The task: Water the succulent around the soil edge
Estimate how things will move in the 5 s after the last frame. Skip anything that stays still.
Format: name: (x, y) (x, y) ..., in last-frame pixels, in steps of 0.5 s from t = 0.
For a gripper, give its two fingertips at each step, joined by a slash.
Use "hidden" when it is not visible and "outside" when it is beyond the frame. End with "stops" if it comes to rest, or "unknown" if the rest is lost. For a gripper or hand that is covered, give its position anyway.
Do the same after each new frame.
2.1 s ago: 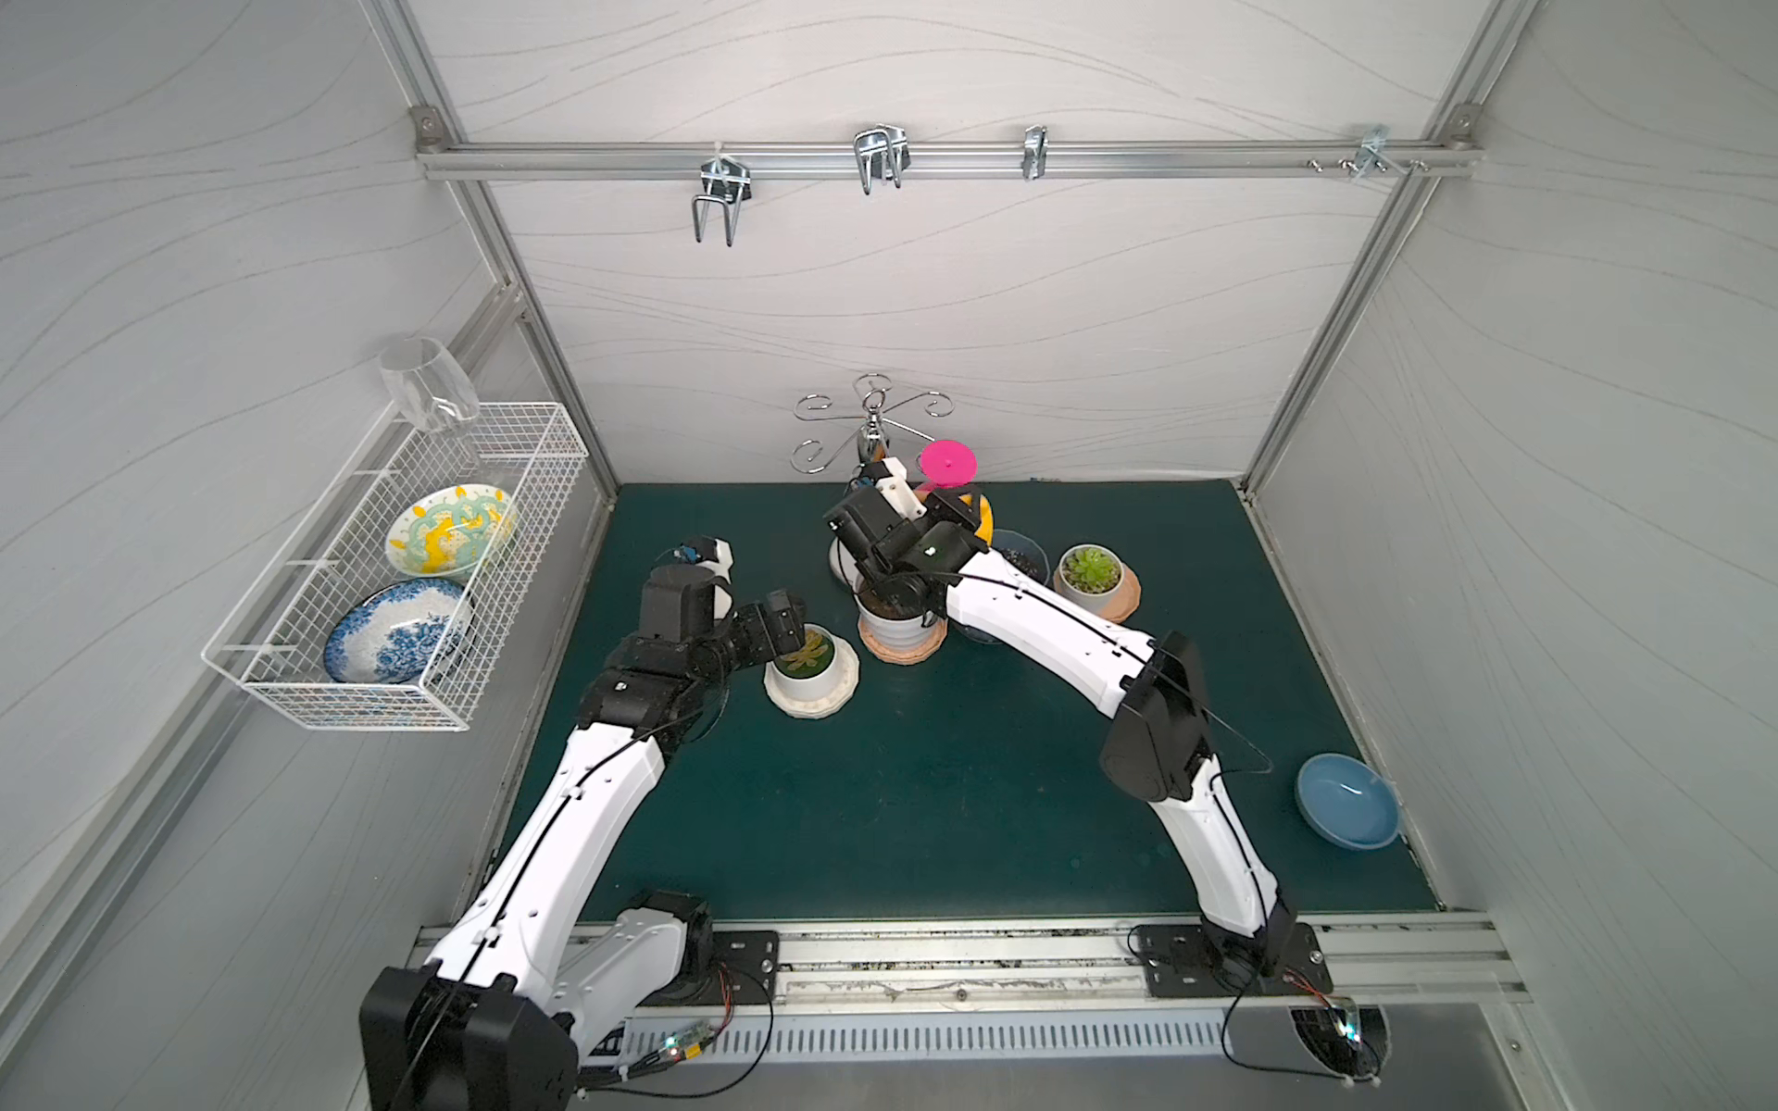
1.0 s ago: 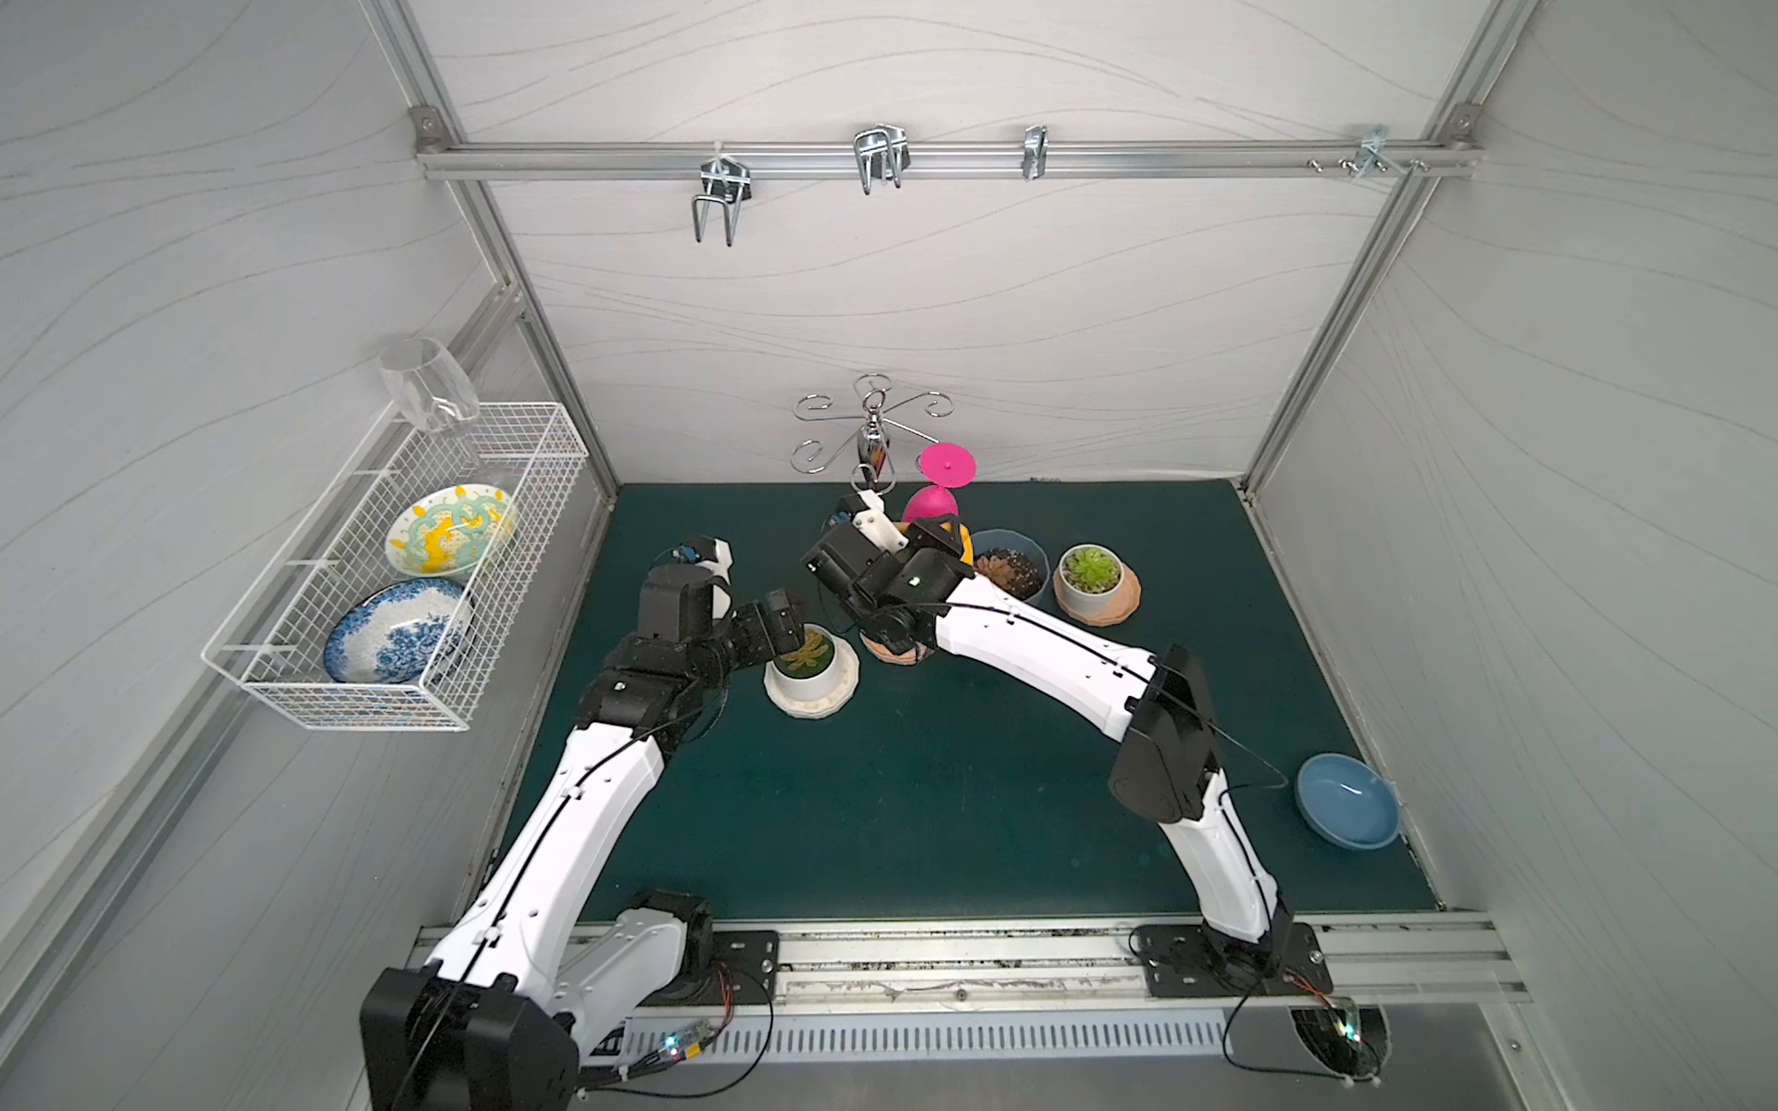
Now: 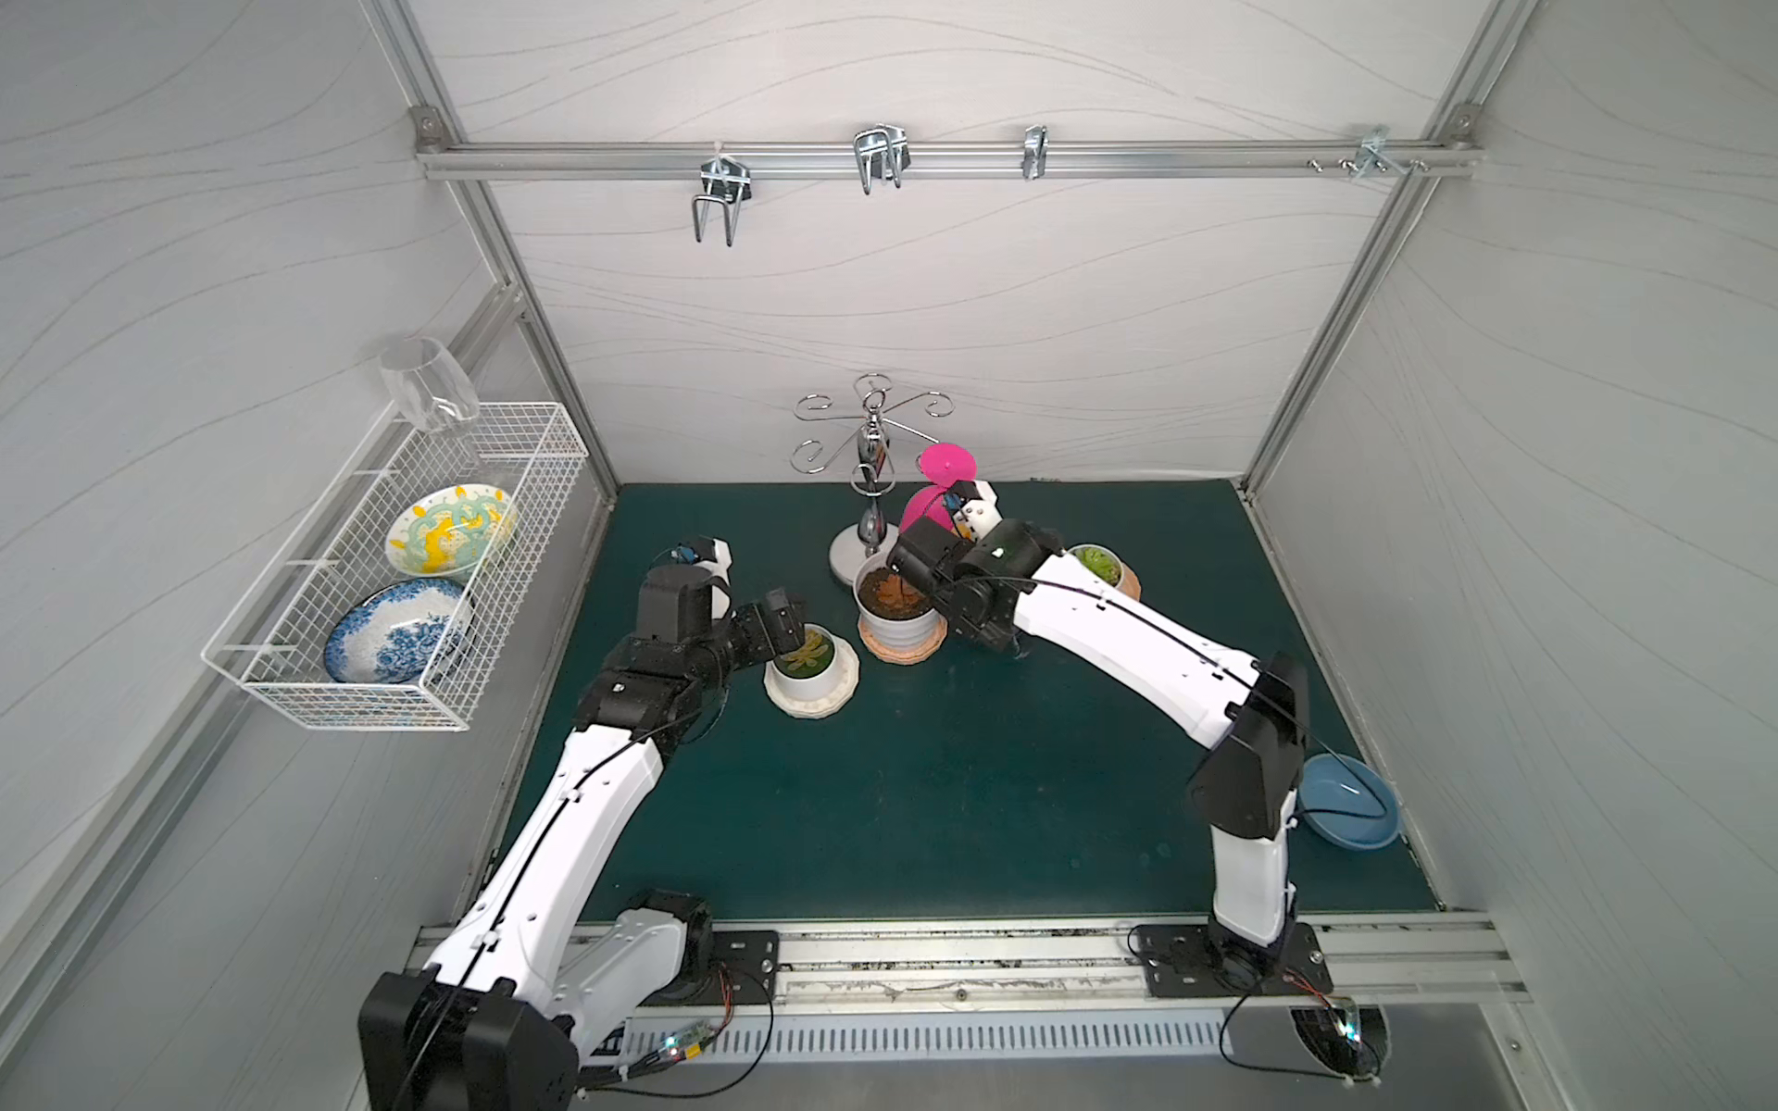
yellow watering can: (961, 572) (987, 583) (961, 619) (914, 653) (886, 649) (881, 630) (881, 617) (873, 606) (869, 599) stops
left gripper: (808, 642)/(795, 611) (805, 642)/(791, 611) (782, 643)/(764, 612) (749, 650)/(726, 619) (735, 662)/(712, 631) stops
right gripper: (989, 558)/(983, 547) (1020, 581)/(1021, 567) (1001, 619)/(1004, 605) (958, 649)/(960, 635) (926, 633)/(922, 620) (912, 606)/(903, 595) (906, 594)/(895, 583) (895, 584)/(883, 573) (888, 580)/(877, 568) (885, 575)/(874, 564) (881, 567)/(870, 556)

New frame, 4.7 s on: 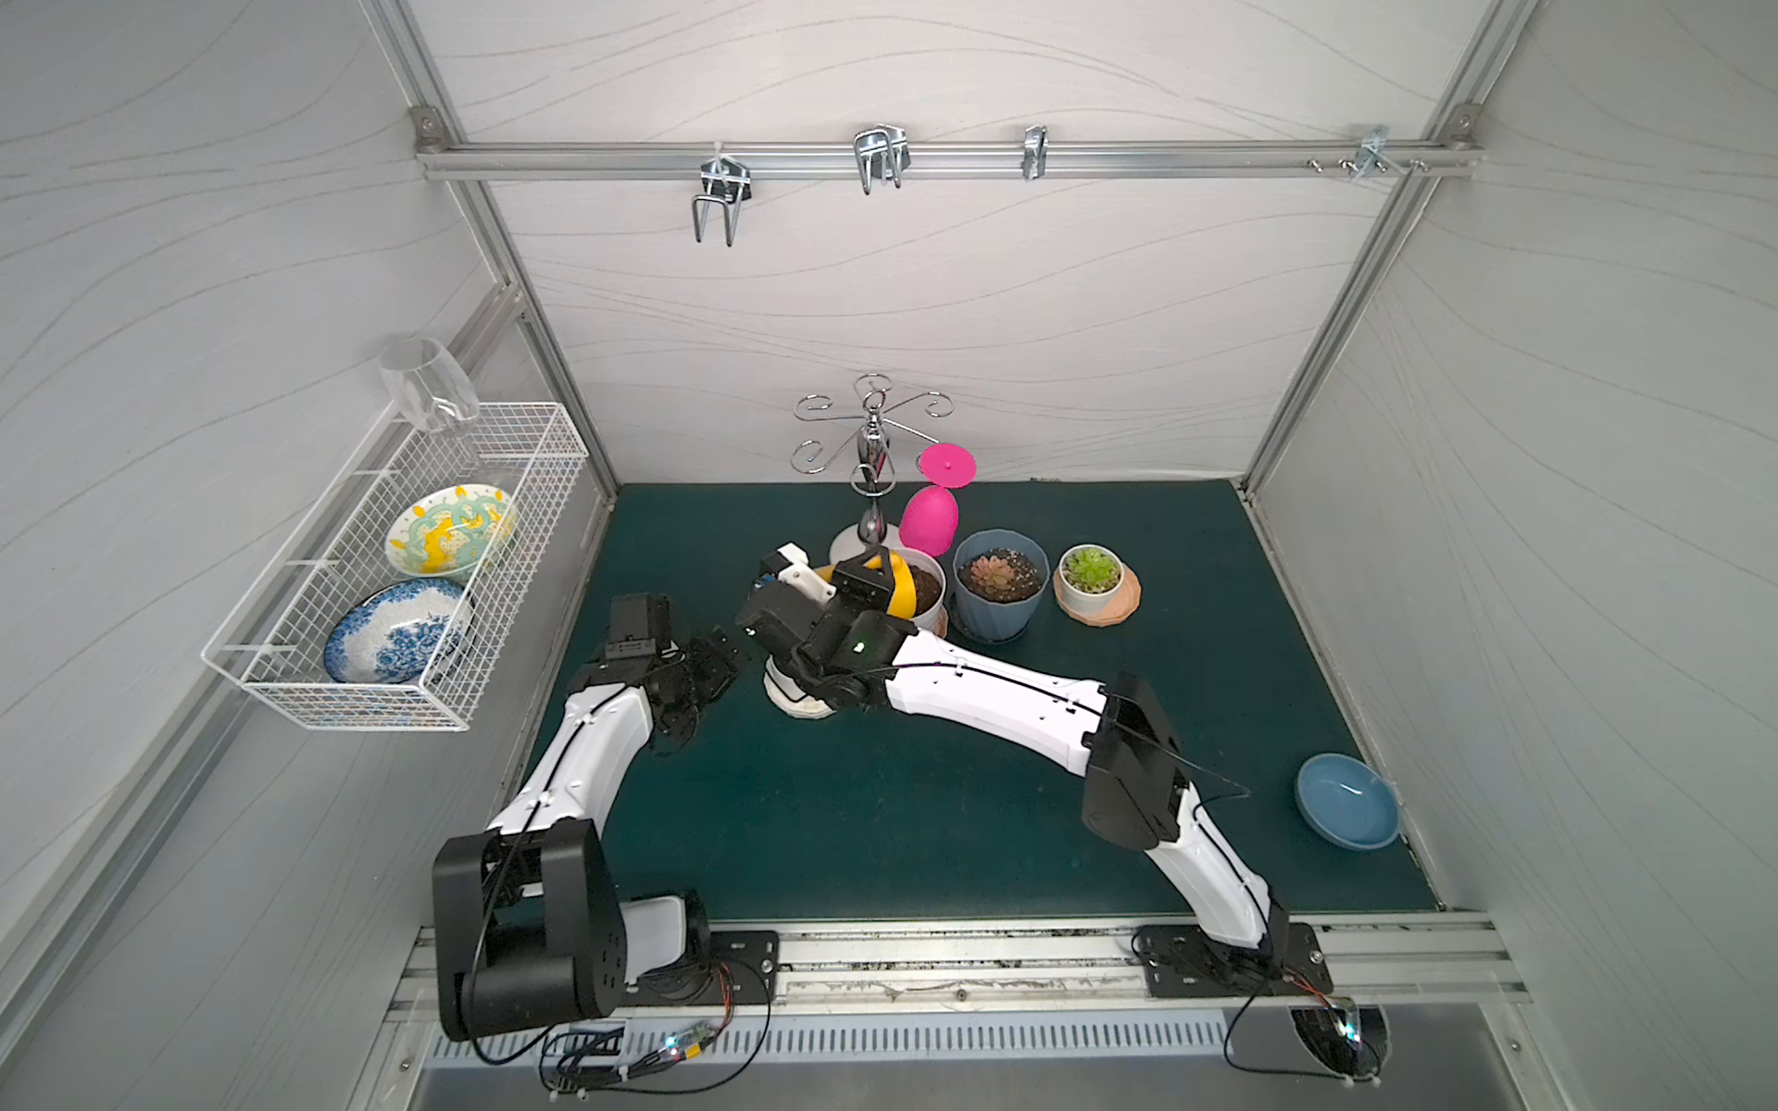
yellow watering can: (864, 592) (862, 582) (852, 576) (841, 573) (827, 579) (816, 588) (813, 601) (823, 609) (841, 613) (860, 611) (873, 601)
right gripper: (883, 572)/(872, 561) (879, 562)/(867, 551) (868, 559)/(857, 548) (857, 556)/(846, 545) (845, 562)/(834, 551) (834, 573)/(823, 562) (829, 587)/(818, 576) (842, 592)/(829, 582) (860, 595)/(846, 587) (879, 593)/(865, 585) (893, 581)/(879, 573)

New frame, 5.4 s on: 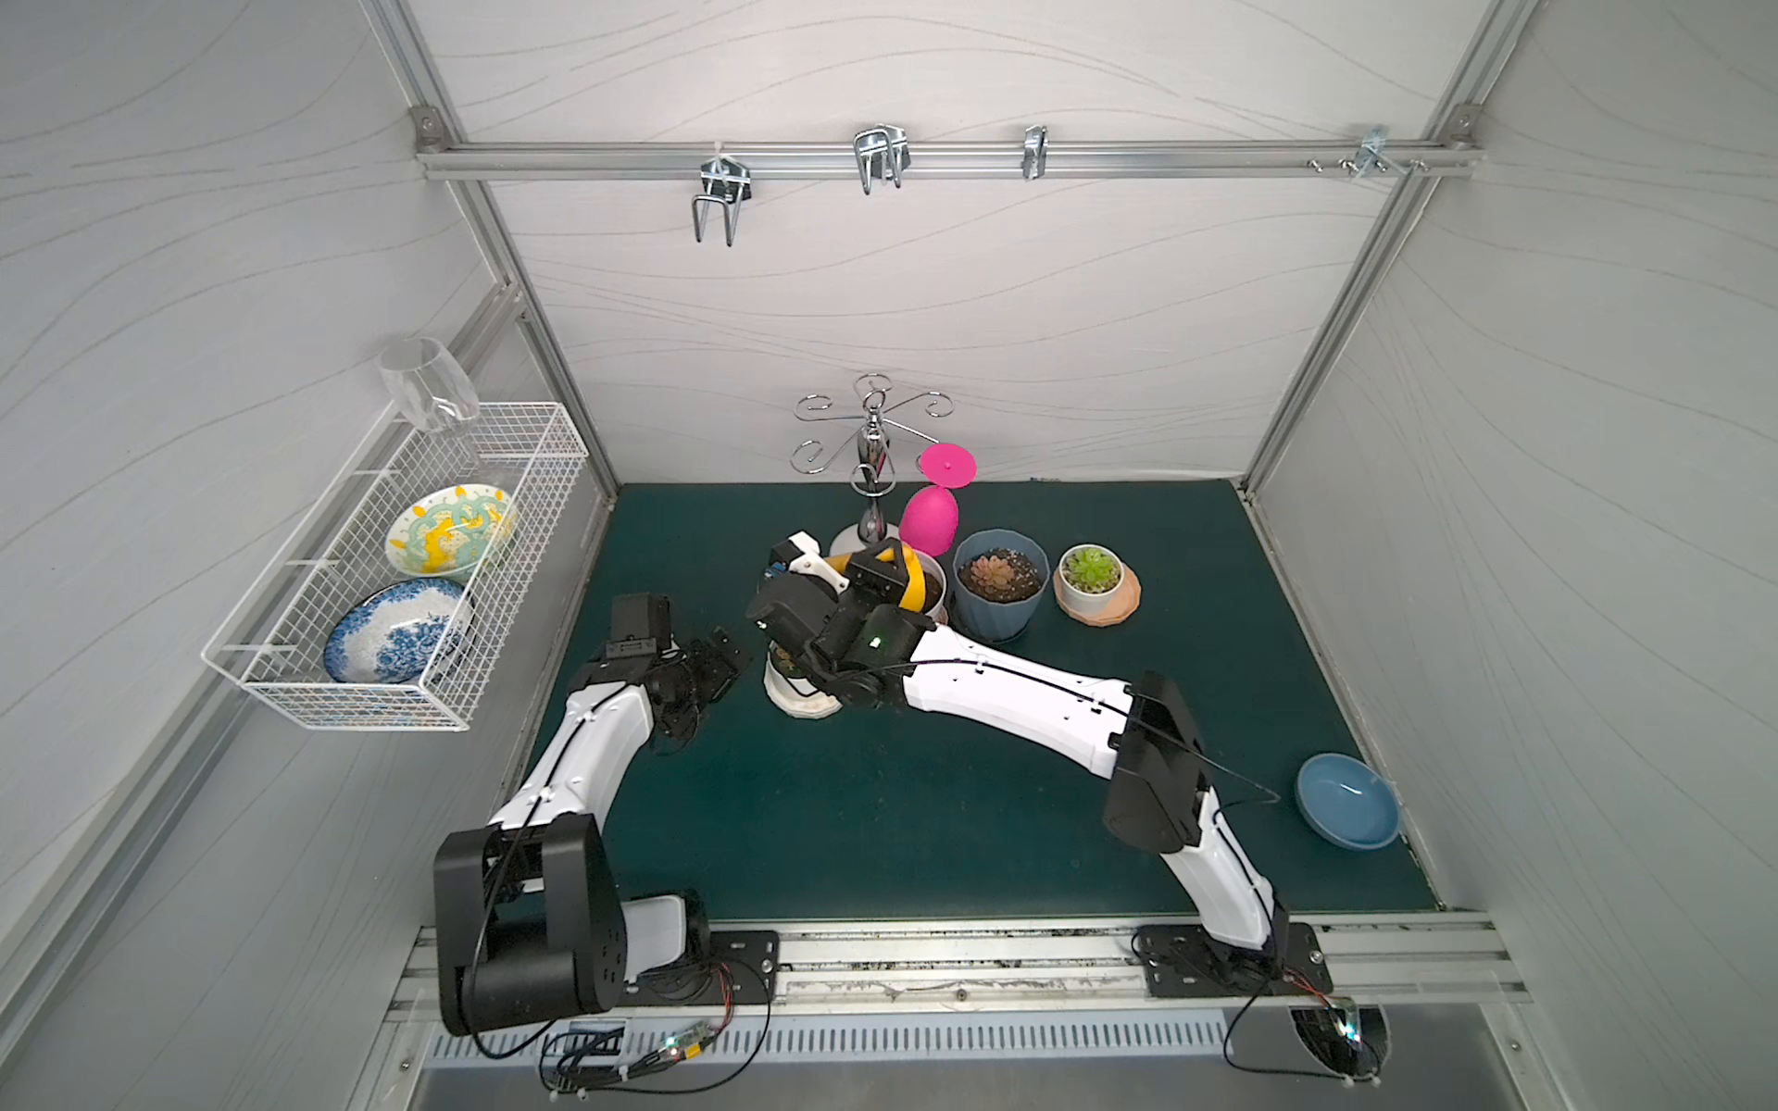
yellow watering can: (875, 589) (856, 575) (840, 575) (831, 589) (870, 609) (939, 630) (962, 697) (977, 743) (967, 711) stops
left gripper: (745, 667)/(725, 636) (745, 667)/(725, 636) (745, 667)/(725, 636) (741, 665)/(721, 634) (731, 654)/(709, 623) (731, 639)/(703, 611) stops
right gripper: (895, 567)/(881, 558) (875, 555)/(861, 547) (857, 555)/(846, 545) (852, 569)/(841, 558) (900, 585)/(892, 574) (981, 628)/(981, 614) (1005, 706)/(1007, 693) (1021, 764)/(1024, 750) (1007, 738)/(1013, 725) (1006, 735)/(1016, 725) (1001, 756)/(1015, 749)

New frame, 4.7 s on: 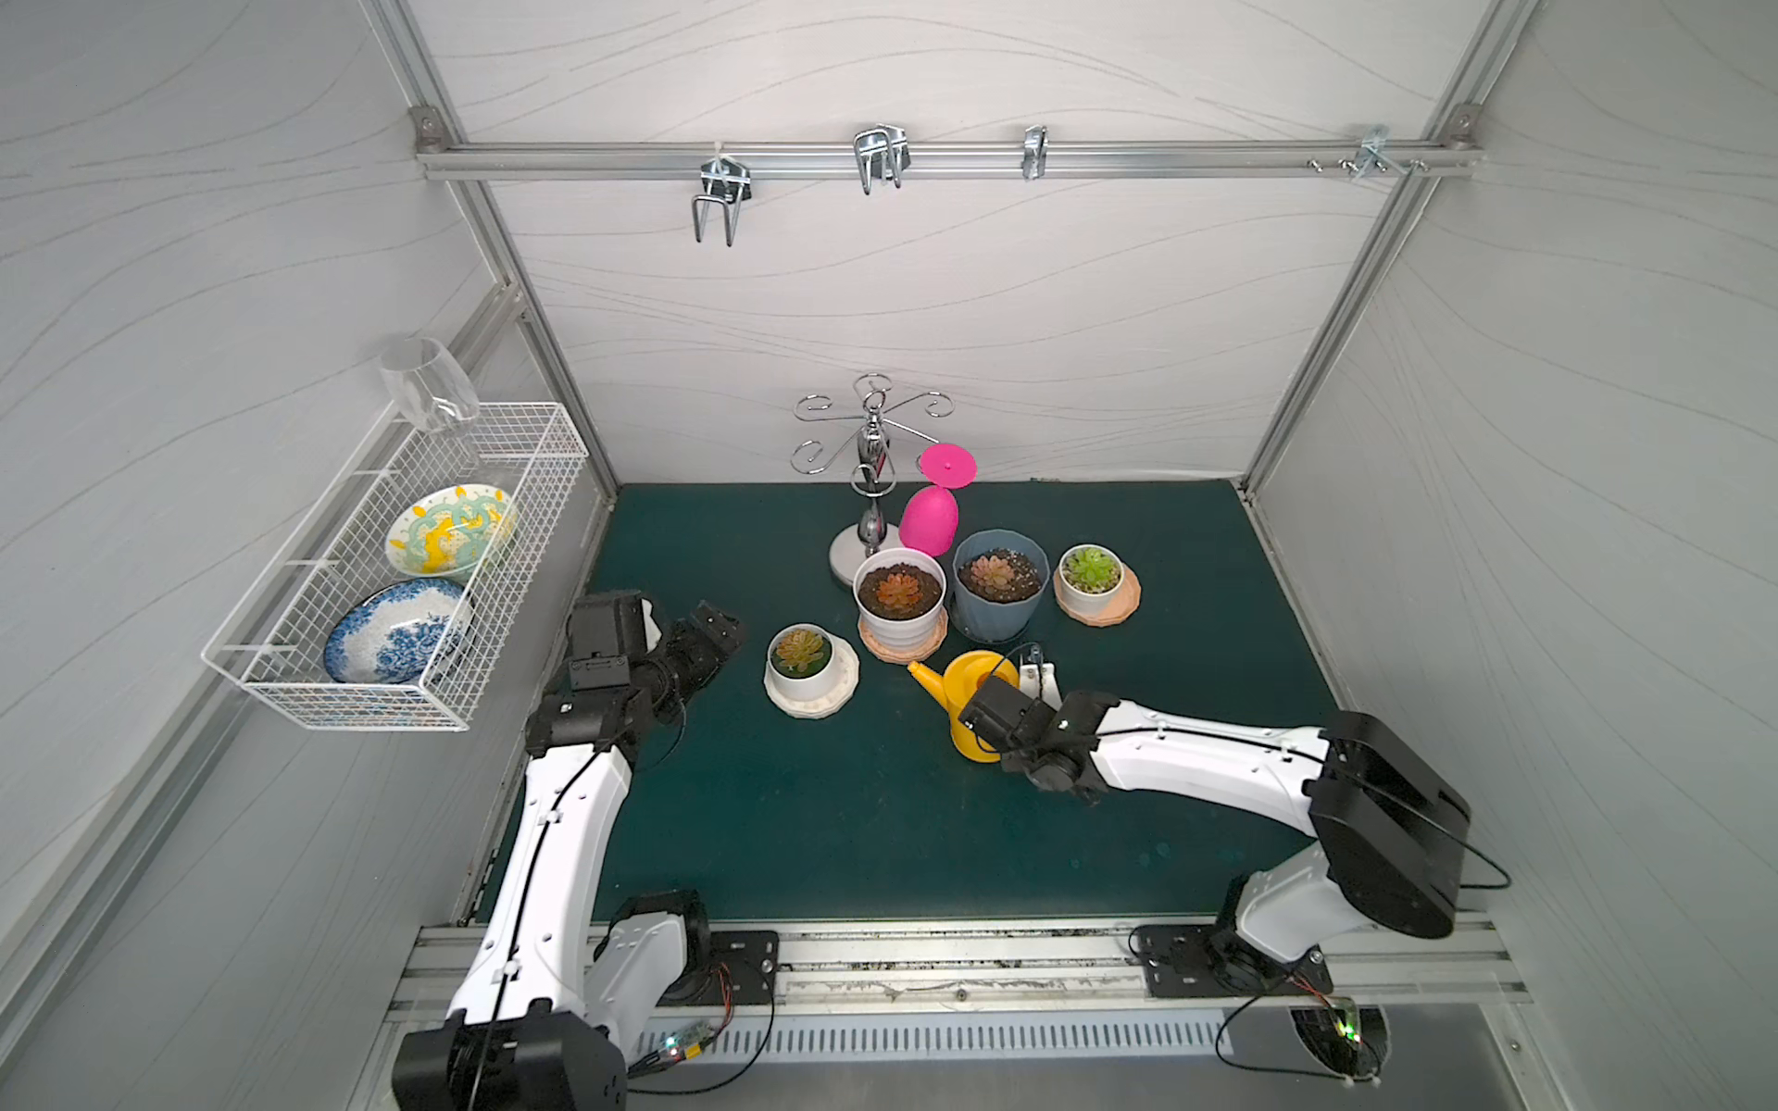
left gripper: (742, 633)/(708, 608) (742, 633)/(708, 608) (734, 634)/(703, 608) (720, 642)/(689, 613) (715, 665)/(693, 635) (731, 674)/(713, 643) (747, 680)/(733, 650) (764, 678)/(756, 647) stops
right gripper: (1003, 747)/(1014, 739) (999, 762)/(1016, 756) (1012, 757)/(1035, 741) (1075, 714)/(1082, 679) (1162, 659)/(1179, 627) (1168, 650)/(1184, 622) (1172, 650)/(1189, 622) (1159, 667)/(1172, 639) (1139, 667)/(1150, 639) (1148, 658)/(1161, 632) (1150, 655)/(1164, 630)

